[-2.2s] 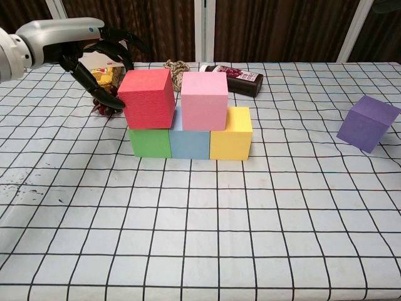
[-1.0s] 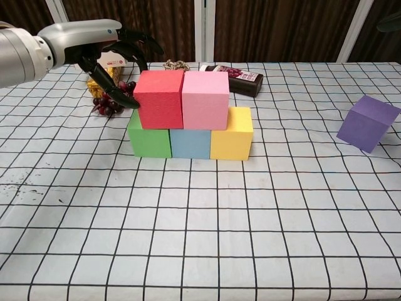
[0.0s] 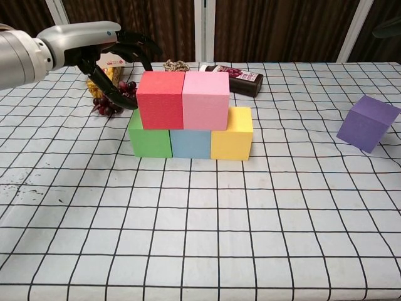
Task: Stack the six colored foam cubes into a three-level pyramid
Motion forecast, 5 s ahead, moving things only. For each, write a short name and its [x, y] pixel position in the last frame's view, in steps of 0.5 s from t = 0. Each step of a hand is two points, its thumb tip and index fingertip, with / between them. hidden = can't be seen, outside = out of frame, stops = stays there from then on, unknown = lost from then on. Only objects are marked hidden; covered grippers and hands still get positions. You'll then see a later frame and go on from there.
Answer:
left robot hand: [136, 107]/[150, 71] [100, 100]/[118, 59] [82, 127]/[96, 83] [115, 133]/[125, 87] [130, 134]/[138, 88] [134, 133]/[143, 87] [119, 129]/[130, 81] [59, 112]/[70, 53] outside outside outside
right robot hand: [374, 33]/[381, 0] [375, 34]/[381, 0] [363, 61]/[364, 1] [375, 65]/[382, 8] [378, 67]/[386, 10] [378, 69]/[386, 12] [380, 67]/[389, 10] outside outside [395, 127]/[400, 94] [385, 131]/[394, 98]

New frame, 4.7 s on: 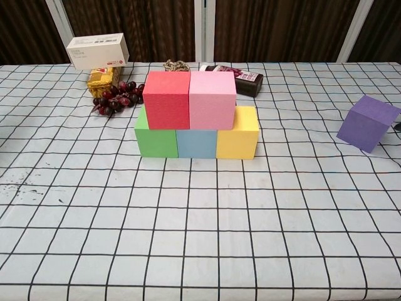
purple foam cube: [368, 124] [368, 124] [368, 124] [367, 112] [321, 43] [264, 15] [215, 36] [188, 51] [179, 57] [179, 58] [175, 59]
right robot hand: [395, 127]/[400, 94] [379, 133]/[390, 101] [367, 133]/[382, 102] [366, 118]/[383, 90] [326, 42]/[333, 32] [271, 9]/[268, 0] [222, 32]/[215, 7] [193, 52]/[189, 18] [183, 58]/[183, 24] [182, 59]/[183, 26] [178, 61]/[180, 27]

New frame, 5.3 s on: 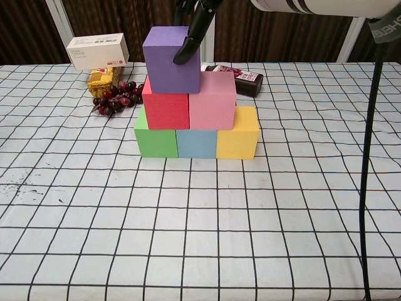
pink foam cube: [212, 100] [212, 100] [211, 100] [212, 100] [212, 100] [212, 100] [212, 100] [212, 100] [212, 100] [211, 100] [204, 100]
left robot hand: outside outside outside outside outside [63, 99]/[61, 38] [110, 100]/[109, 39] [119, 97]/[117, 37] [118, 100]/[115, 41] [122, 101]/[119, 44] [128, 102]/[121, 46]
right robot hand: [176, 61]/[177, 27] [182, 60]/[182, 26] [180, 64]/[180, 26] [184, 63]/[176, 1] [235, 40]/[231, 0] [282, 58]/[280, 2] [290, 75]/[286, 10] [268, 92]/[268, 30] [242, 95]/[242, 36] [235, 93]/[235, 36] [228, 94]/[229, 37]

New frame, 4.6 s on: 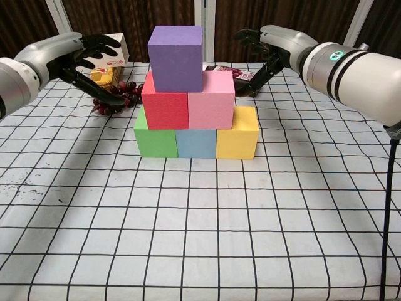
red foam cube: [165, 100] [157, 101] [158, 101] [158, 101] [158, 101] [157, 101] [152, 102] [149, 102] stops
pink foam cube: [211, 100] [202, 100] [203, 101] [203, 101] [203, 101] [202, 101] [197, 101] [194, 101] stops
green foam cube: [157, 131] [150, 132] [150, 132] [150, 132] [150, 132] [149, 132] [145, 132] [142, 133] stops
blue foam cube: [196, 132] [191, 132] [191, 132] [191, 132] [191, 132] [190, 132] [186, 132] [184, 133] stops
yellow foam cube: [237, 132] [237, 132] [237, 132] [237, 132] [237, 132] [233, 132] [226, 132] [224, 132] stops
purple foam cube: [175, 58] [167, 60] [167, 60] [167, 60] [167, 60] [166, 60] [161, 60] [158, 60] [154, 60] stops
left robot hand: [124, 102]/[120, 45] [128, 102]/[121, 46] [128, 101]/[121, 44] [90, 96]/[81, 37] [43, 91]/[31, 27] [24, 89]/[10, 24] [23, 89]/[9, 24] [23, 91]/[9, 26] [26, 93]/[14, 29] [24, 92]/[12, 27] [3, 77]/[0, 14]
right robot hand: [234, 93]/[234, 36] [226, 95]/[227, 38] [230, 92]/[232, 35] [259, 100]/[260, 47] [264, 113]/[264, 64] [253, 119]/[248, 71] [246, 122]/[240, 74] [243, 120]/[241, 73] [241, 126]/[236, 78] [246, 104]/[247, 53] [347, 26]/[348, 0]

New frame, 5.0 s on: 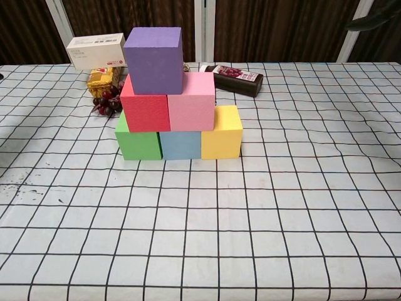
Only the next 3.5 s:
left robot hand: [3, 77]/[0, 14] [15, 93]/[11, 23] [39, 114]/[34, 40] [89, 129]/[85, 62] [112, 130]/[109, 64] [119, 130]/[117, 65] [103, 121]/[99, 54] [45, 92]/[35, 22]

